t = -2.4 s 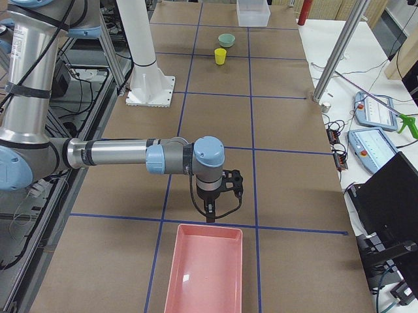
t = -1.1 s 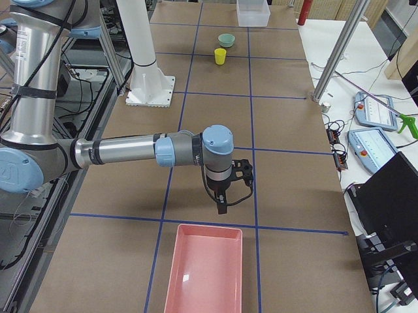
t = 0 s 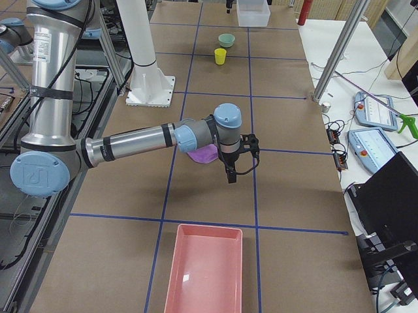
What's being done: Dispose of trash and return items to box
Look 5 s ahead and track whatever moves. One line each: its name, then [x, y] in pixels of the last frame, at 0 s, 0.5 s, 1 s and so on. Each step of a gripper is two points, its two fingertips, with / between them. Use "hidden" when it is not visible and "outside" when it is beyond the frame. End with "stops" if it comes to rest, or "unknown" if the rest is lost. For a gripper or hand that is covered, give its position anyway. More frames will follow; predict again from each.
mint green bowl: [227, 40] [227, 40] [226, 41] [226, 41] [229, 37] [236, 25] hidden hidden hidden [246, 9] [246, 10]
robot's left gripper: [229, 11]/[227, 16] [234, 28]/[232, 33] [231, 37]/[229, 42] [229, 41]/[228, 43] [230, 37]/[230, 37] [238, 19]/[238, 19] outside outside [246, 1]/[246, 2] [244, 8]/[244, 9] [248, 3]/[248, 7]

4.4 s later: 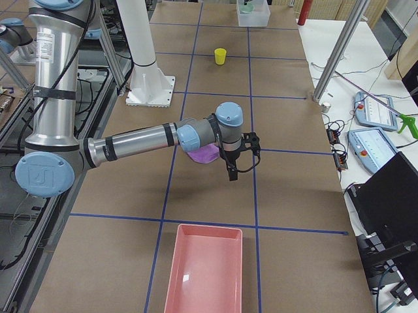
yellow cup: [220, 56] [220, 56] [220, 56] [220, 56] [220, 56] [220, 56] [220, 56] [221, 56] [231, 40] [245, 18] [254, 4]
robot's left gripper: [244, 8]/[244, 8] [246, 6]/[246, 9] outside outside [239, 19]/[237, 23] [228, 41]/[224, 46] [226, 52]/[222, 56] [222, 56]/[222, 56] [229, 42]/[228, 42] [245, 17]/[245, 17] [255, 1]/[255, 1]

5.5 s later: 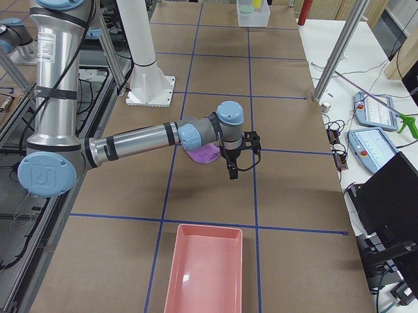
yellow cup: [257, 2] [254, 11] [253, 15] stops
purple cloth: [202, 151] [202, 151] [202, 151] [202, 151] [202, 151] [202, 151] [203, 151] [203, 151] [204, 151] [211, 161] [213, 187]
robot's left gripper: [254, 4]/[254, 4] [252, 13]/[252, 13] [254, 11]/[253, 15] outside/[257, 4] outside outside stops
robot's right gripper: [229, 160]/[233, 178] [229, 159]/[233, 177] [229, 159]/[233, 177] [229, 159]/[233, 177] [231, 149]/[234, 166] [224, 130]/[224, 145] [213, 130]/[214, 142] [207, 138]/[208, 146] [208, 141]/[208, 141] [219, 142]/[219, 142] [220, 172]/[220, 172]

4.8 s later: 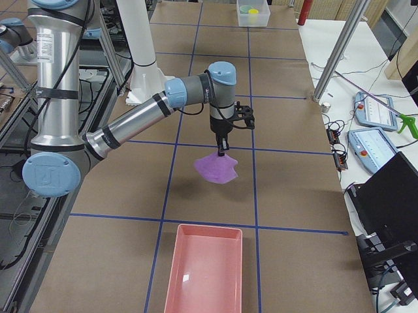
purple cloth: [216, 168] [206, 223] [197, 269] [194, 293] [194, 295] [194, 298] stops
robot's right gripper: [221, 157]/[221, 158] [215, 207]/[215, 208] [201, 268]/[202, 269] [196, 287]/[198, 297] [231, 218]/[234, 242] [241, 169]/[244, 189] [232, 168]/[236, 187] [228, 180]/[231, 199] [229, 181]/[233, 200] [227, 173]/[230, 192] [227, 173]/[230, 192]

